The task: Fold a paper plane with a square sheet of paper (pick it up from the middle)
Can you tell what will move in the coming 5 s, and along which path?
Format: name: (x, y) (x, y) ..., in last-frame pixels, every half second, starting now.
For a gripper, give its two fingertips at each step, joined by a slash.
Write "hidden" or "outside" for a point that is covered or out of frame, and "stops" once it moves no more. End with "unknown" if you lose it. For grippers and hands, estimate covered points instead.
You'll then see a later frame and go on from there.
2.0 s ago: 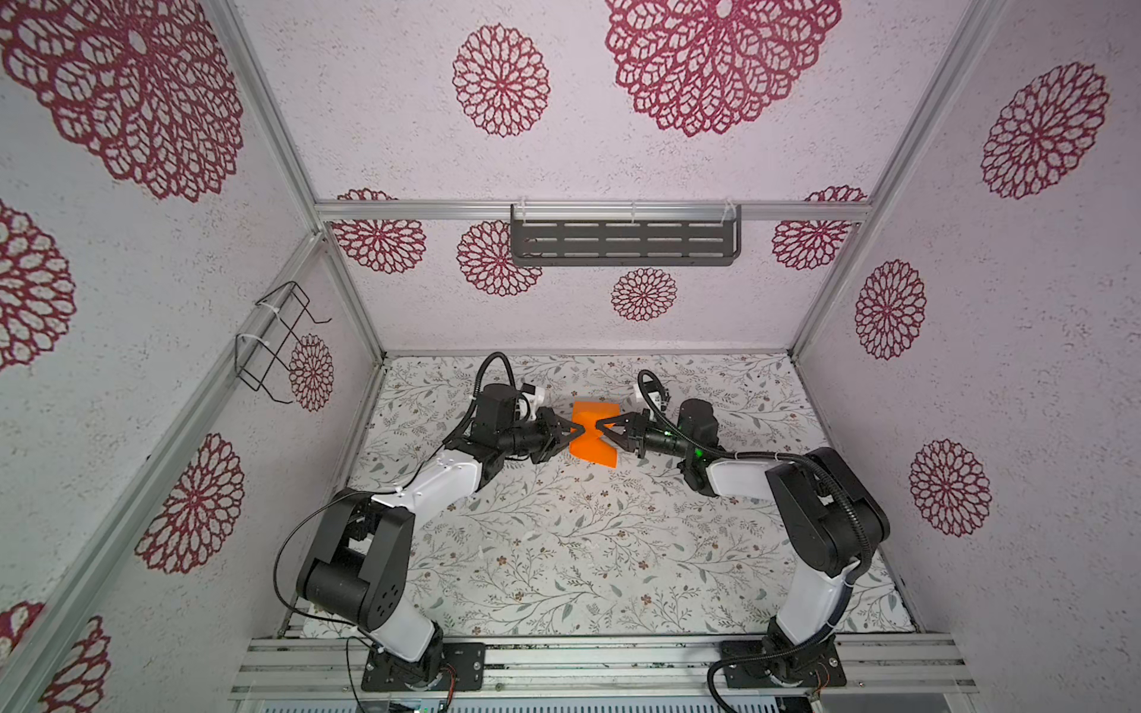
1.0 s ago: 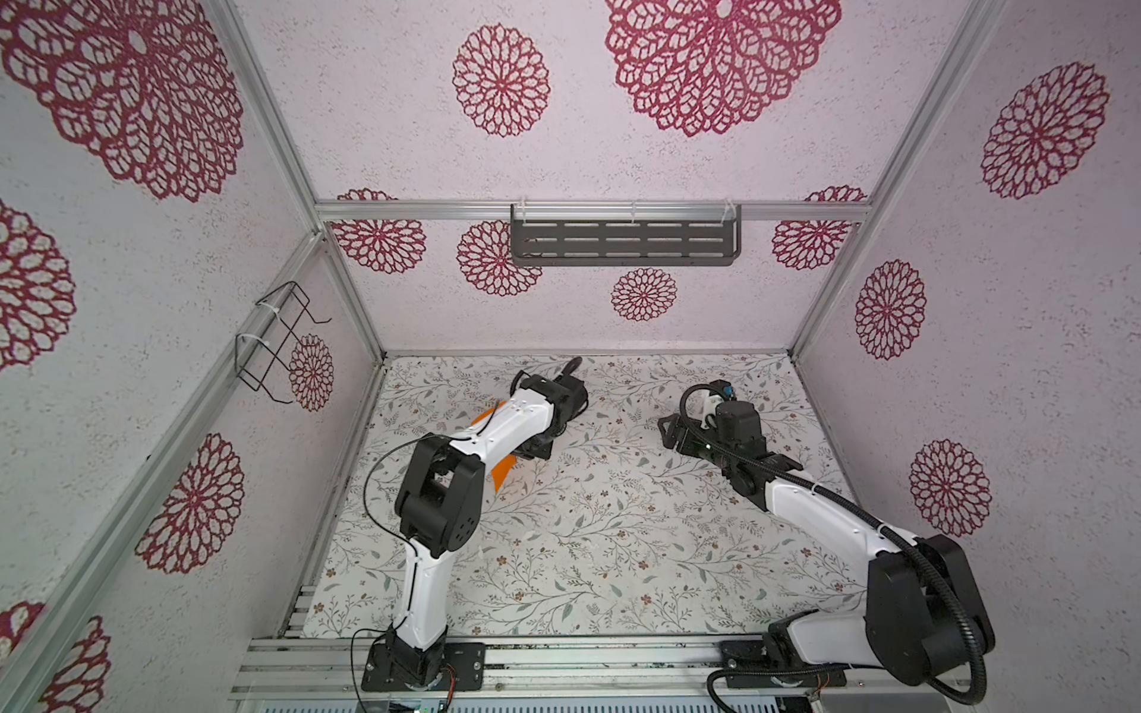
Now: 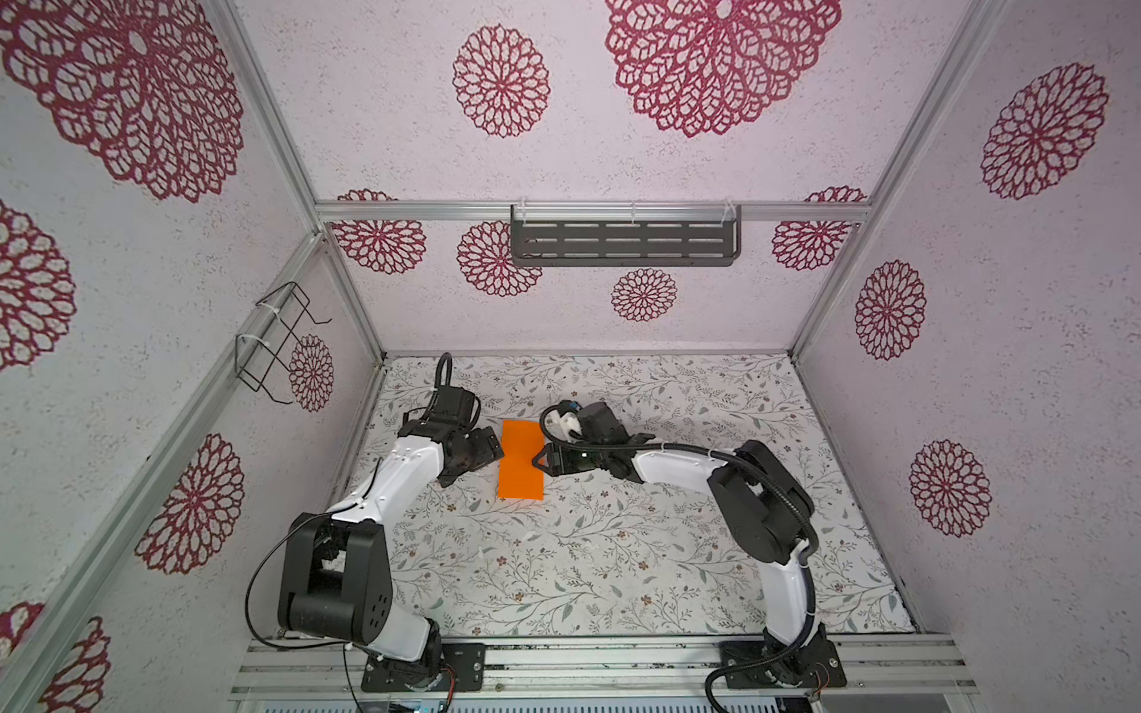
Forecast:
orange paper sheet: (521, 460) (524, 463) (575, 477) (588, 475) (587, 479) (587, 477) stops
robot's left gripper: (460, 471)/(496, 451) (457, 473)/(494, 449) (504, 480)/(538, 458) (545, 493)/(572, 472) (559, 500)/(578, 482) (569, 498)/(581, 486) (579, 489)/(580, 487) (580, 486)/(580, 486) (582, 484)/(582, 484) (582, 484)/(582, 484) (566, 484)/(573, 474)
robot's right gripper: (534, 461)/(551, 458) (522, 468)/(538, 467) (579, 485)/(593, 486) (588, 468)/(599, 470) (590, 471)/(601, 475) (591, 468)/(601, 472) (592, 466)/(602, 471) (594, 478)/(611, 469) (584, 509)/(599, 488) (583, 504)/(592, 489) (583, 497)/(584, 496)

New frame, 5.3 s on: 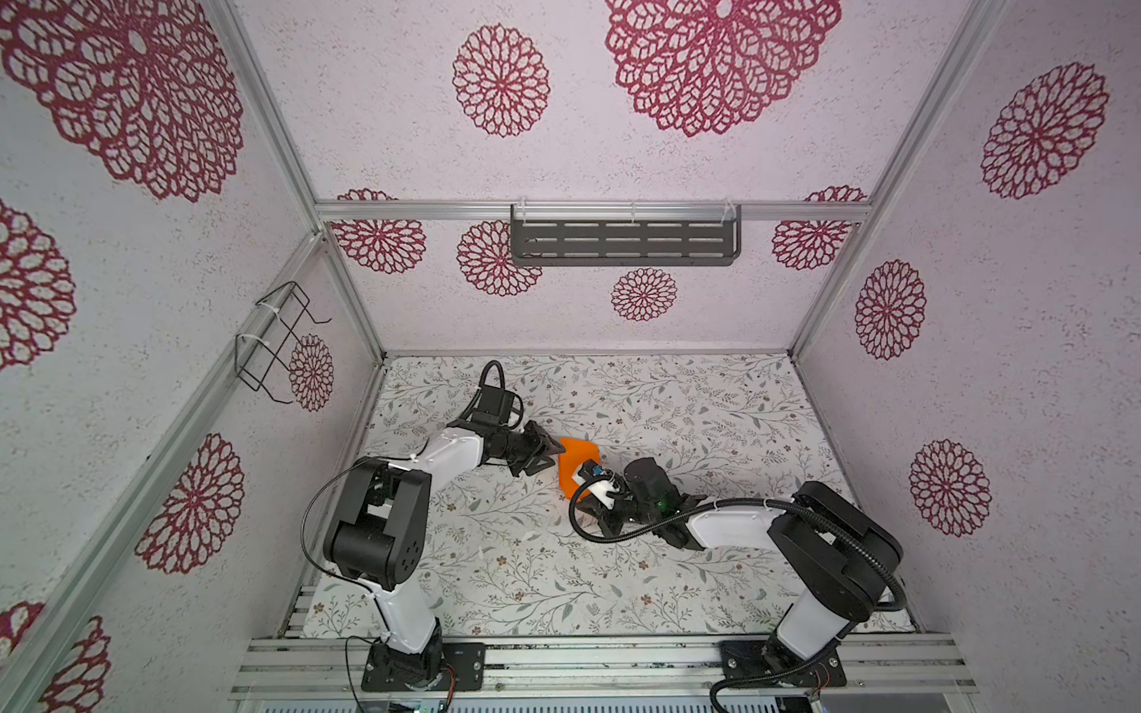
robot's left gripper: (556, 462)/(565, 450) (571, 472)/(576, 468) (571, 475)/(574, 473) (571, 476)/(572, 476) (571, 477)/(572, 476) (572, 476)/(572, 476) (571, 476)/(572, 476) (571, 476)/(571, 476) (571, 476)/(571, 476) (569, 468)/(578, 461) (582, 488)/(585, 485)

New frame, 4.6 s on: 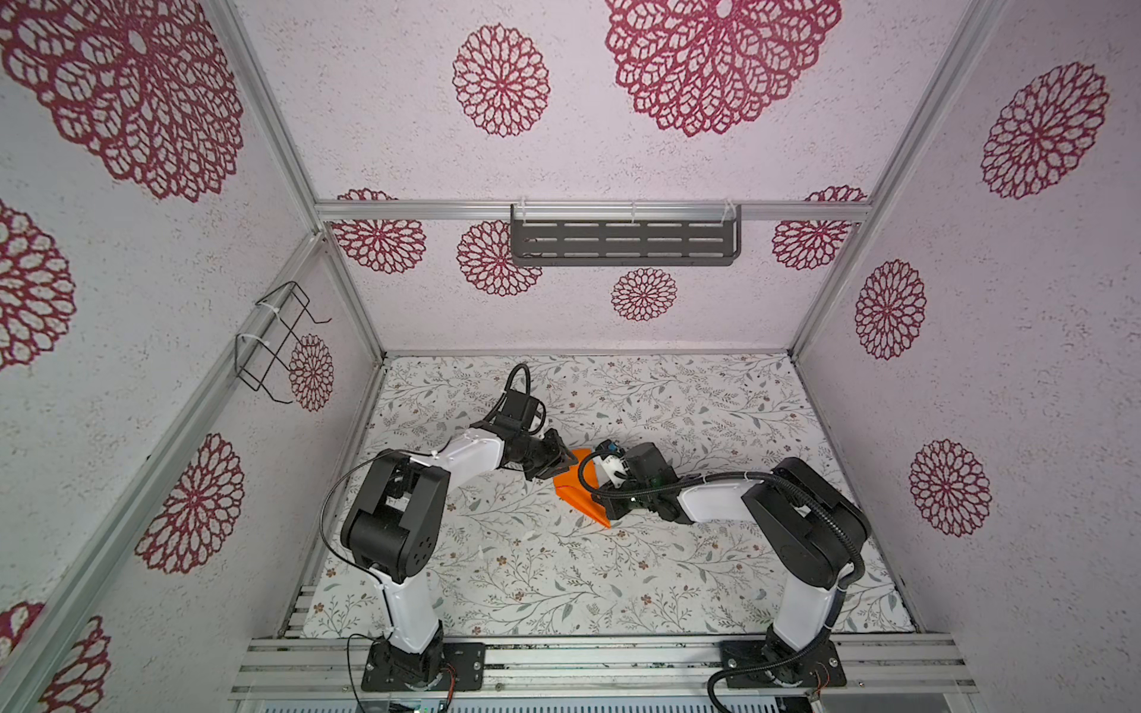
robot's left gripper: (570, 468)/(578, 462) (583, 490)/(586, 487) (582, 497)/(584, 496) (578, 501)/(580, 500) (577, 503)/(578, 501) (575, 498)/(577, 496) (570, 496)/(572, 495) (566, 501)/(568, 500) stops

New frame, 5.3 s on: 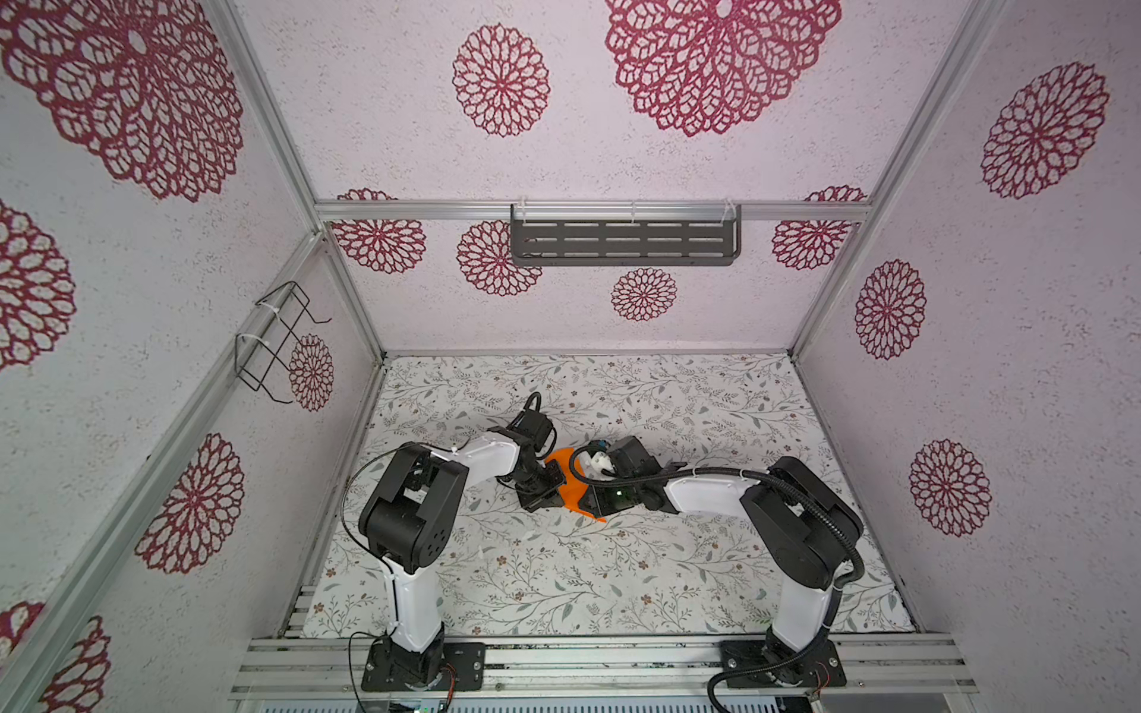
robot's left gripper: (562, 504)/(562, 504) (565, 500)/(566, 499) (560, 498)/(561, 497) (549, 500)/(550, 499) (553, 483)/(555, 482) (563, 500)/(564, 499) stops
robot's right gripper: (579, 505)/(582, 504) (580, 509)/(584, 508) (581, 509)/(584, 508) (580, 508)/(584, 507) (580, 508)/(584, 507) (580, 508)/(584, 507) (583, 512)/(586, 510) (593, 517)/(595, 515) (608, 523)/(608, 522) (603, 509)/(604, 508) (593, 515)/(594, 515)

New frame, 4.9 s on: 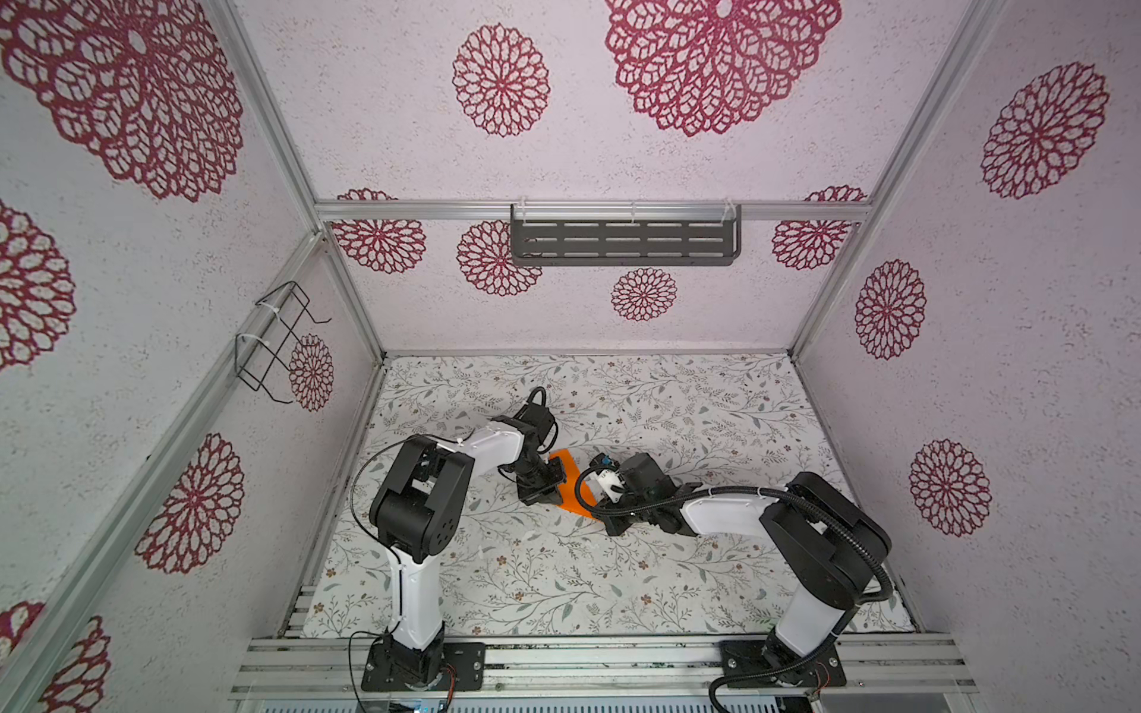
robot's left gripper: (560, 502)/(561, 502) (568, 495)/(572, 493) (583, 506)/(585, 506) (580, 509)/(581, 508) (570, 507)/(571, 507) (545, 498)/(546, 497) (530, 481)/(542, 476) (551, 492)/(563, 480) (551, 492)/(563, 482) (556, 492)/(570, 482) (572, 479)/(572, 479)
robot's right gripper: (592, 514)/(593, 513) (594, 518)/(595, 517) (593, 517)/(594, 516) (592, 517)/(593, 516) (593, 517)/(594, 516) (592, 516)/(593, 515) (589, 503)/(598, 500) (591, 485)/(601, 483) (591, 488)/(600, 486) (591, 489)/(600, 487) (597, 486)/(610, 481)

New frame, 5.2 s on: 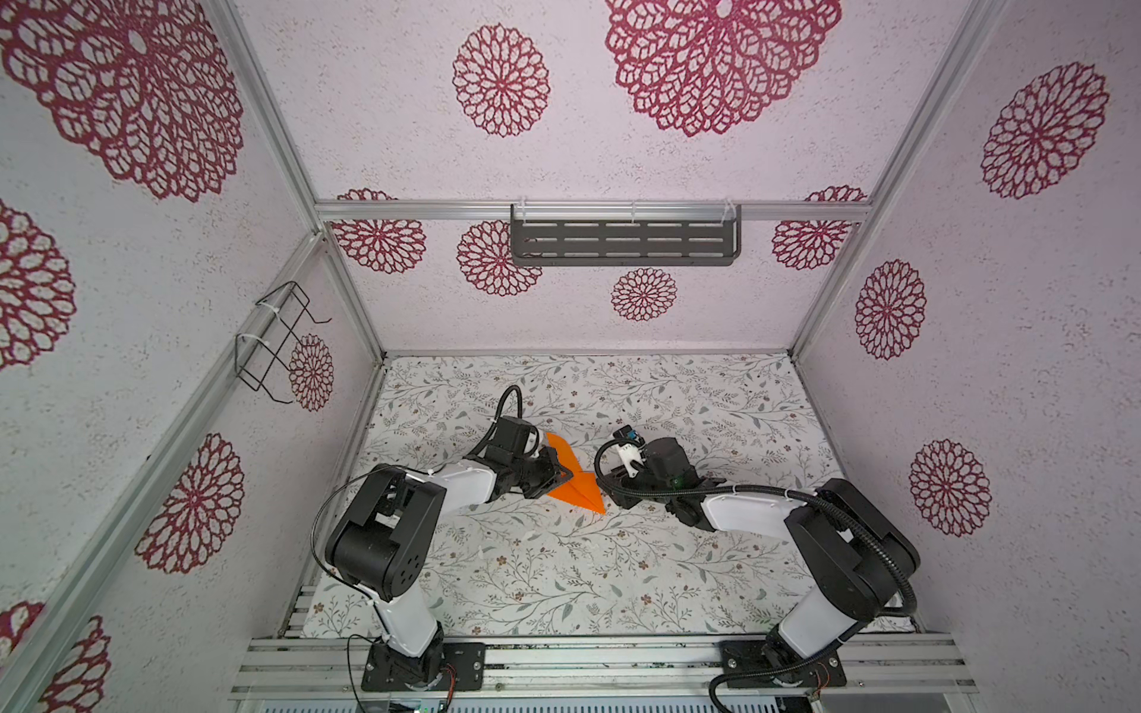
robot's left gripper: (571, 475)/(571, 475) (567, 476)/(567, 476) (567, 476)/(569, 474) (563, 478)/(567, 472) (531, 481)/(542, 467) (551, 496)/(558, 488) (553, 492)/(560, 484) stops
robot's right gripper: (596, 483)/(610, 474) (578, 499)/(588, 486) (575, 496)/(583, 485) (581, 494)/(583, 491) (577, 500)/(578, 498) (573, 500)/(575, 498) (573, 500)/(576, 498) (571, 497)/(572, 496) (585, 494)/(585, 494) stops

